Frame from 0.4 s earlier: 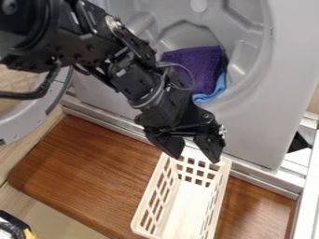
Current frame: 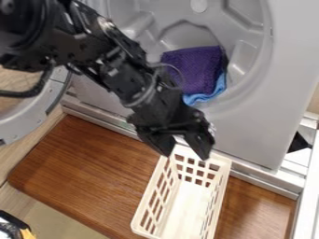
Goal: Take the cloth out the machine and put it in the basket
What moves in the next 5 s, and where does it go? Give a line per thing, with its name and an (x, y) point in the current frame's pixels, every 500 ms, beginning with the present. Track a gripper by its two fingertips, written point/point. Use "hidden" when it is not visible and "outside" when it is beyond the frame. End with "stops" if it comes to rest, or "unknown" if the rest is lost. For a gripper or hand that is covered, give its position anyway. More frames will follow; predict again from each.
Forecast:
purple cloth: (189, 72) (189, 72) (189, 72) (189, 72) (191, 72) (191, 70) (192, 63) (199, 69) (208, 115) (211, 161) (208, 177)
black robot gripper: (168, 156)/(205, 159) (159, 134)/(193, 135) (150, 112)/(181, 111) (145, 95)/(171, 91) (157, 95)/(169, 90) (159, 95)/(169, 91) (158, 83)/(169, 80) (162, 89)/(173, 87) (168, 136)/(179, 134) (171, 177)/(182, 175) (169, 196)/(179, 197)

